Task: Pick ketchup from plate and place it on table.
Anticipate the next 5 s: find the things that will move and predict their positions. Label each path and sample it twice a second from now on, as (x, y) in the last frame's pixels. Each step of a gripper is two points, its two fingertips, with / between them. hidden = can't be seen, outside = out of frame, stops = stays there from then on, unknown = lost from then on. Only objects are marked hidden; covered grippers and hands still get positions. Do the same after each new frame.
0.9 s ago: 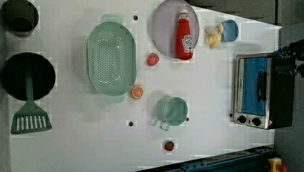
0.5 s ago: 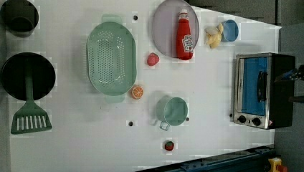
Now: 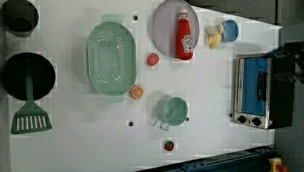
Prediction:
red ketchup bottle: (184, 38) (184, 37) (185, 35) (186, 33) (185, 31) (185, 28) (190, 35) (229, 24) (260, 35) (249, 55) (221, 75)
robot gripper: (267, 54)/(277, 77) (208, 57)/(223, 69) (197, 51)/(212, 59) (186, 44)/(200, 49) (175, 39)/(189, 42) (175, 37)/(187, 39) (180, 43)/(191, 44) (216, 33)/(228, 35) (245, 43)/(258, 45) (235, 62)/(247, 65) (209, 81)/(220, 82)

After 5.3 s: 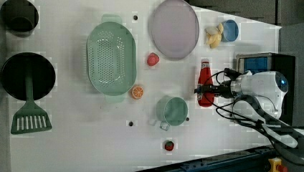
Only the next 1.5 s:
red ketchup bottle: (206, 86) (200, 86) stops
robot gripper: (194, 91)/(205, 92) (204, 73)/(217, 80) (238, 49)/(254, 62) (274, 38)/(286, 59)

